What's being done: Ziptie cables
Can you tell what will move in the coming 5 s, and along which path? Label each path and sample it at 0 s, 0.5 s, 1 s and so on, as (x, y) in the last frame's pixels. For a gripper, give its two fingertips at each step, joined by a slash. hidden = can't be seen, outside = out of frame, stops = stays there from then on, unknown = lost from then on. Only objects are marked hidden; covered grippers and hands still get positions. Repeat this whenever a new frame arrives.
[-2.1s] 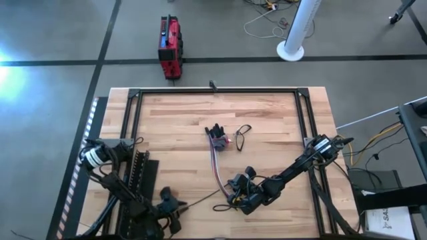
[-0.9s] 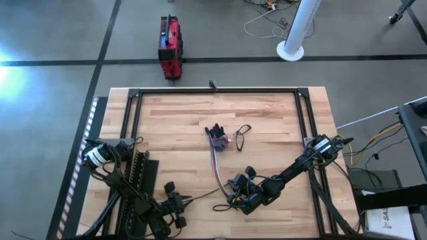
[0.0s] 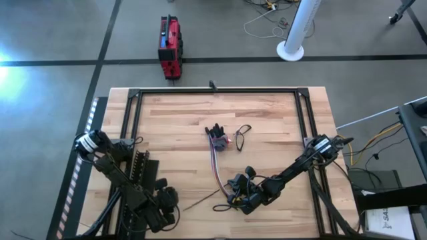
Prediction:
left gripper: (174, 197)/(175, 204) (184, 202)/(185, 209) (194, 203)/(193, 209) (191, 204)/(192, 210) (185, 205)/(189, 211) (182, 207)/(187, 212) (181, 208)/(187, 212) (182, 208)/(188, 212) (184, 206)/(190, 211) (187, 205)/(192, 210) (187, 205)/(192, 210)

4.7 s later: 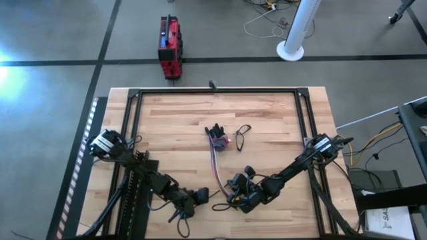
black zip tie: (205, 199) (205, 199) (205, 199) (206, 200) (208, 201) (208, 201) (210, 200) (214, 198) (216, 194) (216, 191) (217, 188)
left gripper: (187, 205)/(193, 210) (187, 205)/(192, 210) (187, 205)/(192, 211) (189, 206)/(193, 211) (194, 207)/(196, 210) (201, 204)/(203, 206) (206, 204)/(208, 206) (209, 203)/(210, 206) (211, 201)/(211, 203) (214, 195)/(214, 198) (217, 189)/(217, 192)
right gripper: (227, 181)/(228, 184) (227, 181)/(228, 184) (227, 181)/(228, 184) (227, 181)/(228, 184) (227, 181)/(228, 184) (227, 181)/(228, 184) (226, 181)/(227, 184) (222, 182)/(223, 185) (217, 185)/(218, 187) (216, 183)/(216, 186) (215, 179)/(216, 182)

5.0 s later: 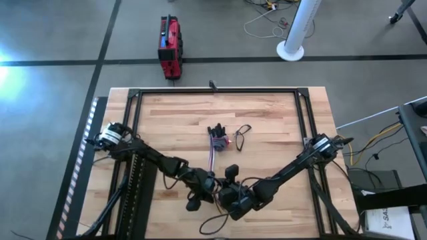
left gripper: (217, 189)/(217, 192) (218, 187)/(218, 190) (219, 186)/(219, 189) (220, 184)/(220, 188) (222, 181)/(221, 185) (223, 179)/(223, 182) (223, 177)/(222, 180) (222, 177)/(222, 180) (222, 177)/(222, 183) (222, 179)/(220, 188) (220, 179)/(219, 191)

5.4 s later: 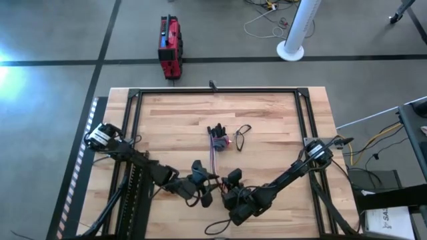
left gripper: (220, 176)/(220, 185) (223, 179)/(223, 188) (223, 180)/(223, 186) (224, 181)/(223, 184) (224, 182)/(224, 184) (225, 182)/(224, 184) (224, 187)/(224, 189) (224, 189)/(224, 192) stops
right gripper: (222, 178)/(223, 180) (222, 178)/(223, 180) (222, 178)/(223, 180) (222, 177)/(223, 180) (225, 178)/(226, 184) (229, 179)/(230, 188) (225, 185)/(226, 192) (223, 187)/(224, 192) stops

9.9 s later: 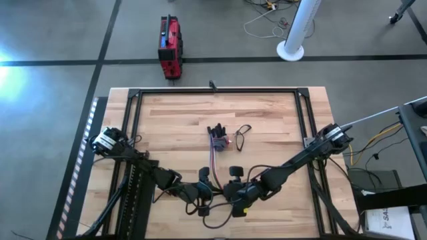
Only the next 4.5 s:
black zip tie: (223, 191) (224, 191) (224, 191) (225, 191) (230, 188) (232, 187) (226, 197) (223, 208) (219, 214) (214, 218)
multicolored cable bundle with attached device: (217, 161) (217, 161) (217, 161) (217, 161) (217, 161) (216, 161) (215, 163) (214, 165) (211, 165) (209, 165)
left gripper: (223, 191)/(223, 193) (224, 192)/(224, 194) (224, 192)/(224, 194) (225, 193)/(225, 195) (225, 193)/(225, 195) (224, 195)/(224, 196) (210, 199)/(210, 201) (200, 204)/(200, 206) (196, 206)/(196, 209) (193, 207)/(193, 210)
right gripper: (222, 191)/(222, 193) (223, 190)/(223, 192) (224, 189)/(224, 191) (225, 189)/(225, 191) (236, 181)/(237, 183) (244, 177)/(244, 179) (241, 181)/(242, 188) (229, 179)/(229, 190) (215, 165)/(214, 176) (206, 153)/(206, 165)

